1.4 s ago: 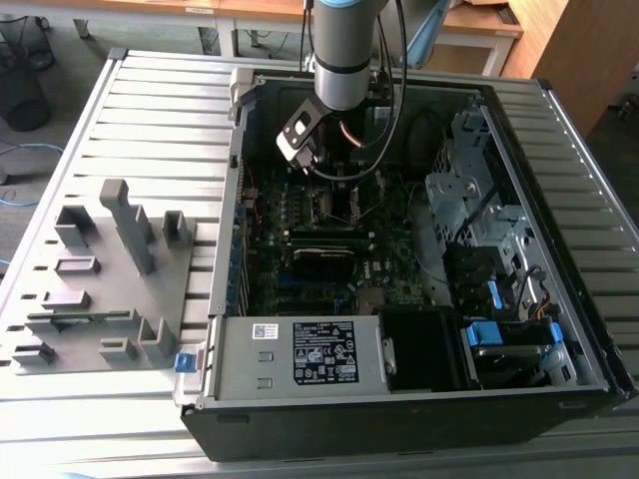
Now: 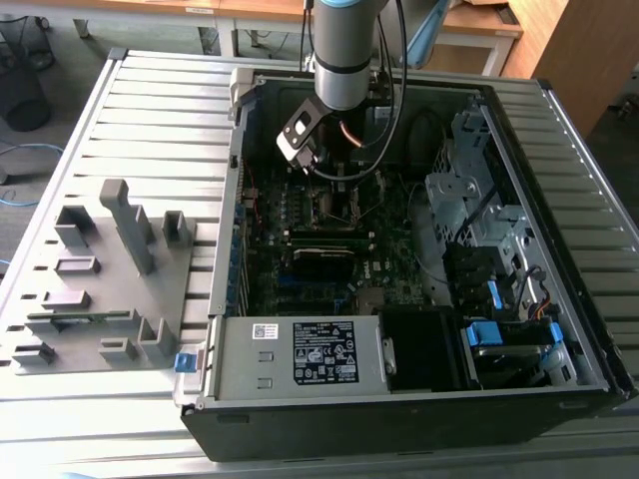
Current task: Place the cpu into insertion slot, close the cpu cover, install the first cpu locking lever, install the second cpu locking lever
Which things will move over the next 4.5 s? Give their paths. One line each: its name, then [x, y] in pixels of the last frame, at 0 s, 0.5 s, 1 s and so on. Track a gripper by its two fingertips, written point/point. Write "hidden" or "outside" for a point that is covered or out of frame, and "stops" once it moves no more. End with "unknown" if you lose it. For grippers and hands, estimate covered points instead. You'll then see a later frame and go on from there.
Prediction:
gripper: [323, 221]/[322, 207] [323, 217]/[322, 211] [323, 214]/[323, 214] [323, 214]/[323, 214] [322, 214]/[322, 214] [321, 214]/[321, 214] [322, 215]/[322, 215] [322, 212]/[322, 212] [322, 207]/[322, 207] [323, 198]/[323, 198]

